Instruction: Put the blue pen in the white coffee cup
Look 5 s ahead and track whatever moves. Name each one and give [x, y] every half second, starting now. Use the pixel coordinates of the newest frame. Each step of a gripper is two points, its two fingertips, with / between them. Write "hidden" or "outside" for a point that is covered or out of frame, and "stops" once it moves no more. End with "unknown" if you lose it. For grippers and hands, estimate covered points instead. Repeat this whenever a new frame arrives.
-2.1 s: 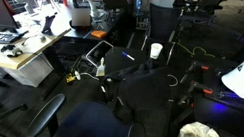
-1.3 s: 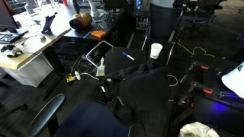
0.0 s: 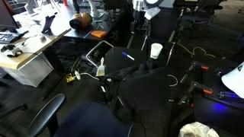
blue and white pen: [128, 56] [128, 56] [128, 56] [128, 56] [128, 56] [128, 56] [128, 53] [130, 47] [136, 39] [141, 36] [141, 35]
gripper: [139, 31]/[133, 35] [133, 40]/[128, 45] [131, 46]/[125, 51] [130, 49]/[124, 54] [130, 51]/[124, 55] [128, 53]/[125, 55] [127, 54]/[126, 54] [125, 44]/[124, 45] [131, 35]/[130, 35] [138, 34]/[137, 35] [138, 34]/[137, 35]

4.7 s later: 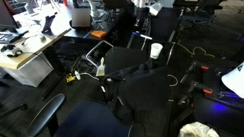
blue and white pen: [142, 36] [140, 35] [142, 33] [143, 31] [145, 29] [148, 28] [151, 27] hidden hidden hidden hidden
gripper: [138, 34]/[137, 35] [137, 33]/[136, 34] [137, 30]/[136, 31] [140, 27]/[138, 27] [145, 24]/[144, 25] [153, 21]/[151, 21] [154, 21]/[152, 21] [163, 20]/[161, 19] [164, 22]/[162, 22] [164, 28]/[162, 27] [164, 32]/[162, 31]

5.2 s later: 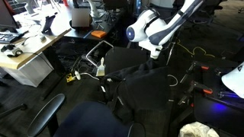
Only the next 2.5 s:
gripper: [164, 34]/[162, 33] [160, 37]/[159, 37] [157, 41]/[156, 41] [158, 44]/[154, 42] [161, 40]/[152, 35] [165, 32]/[156, 26]

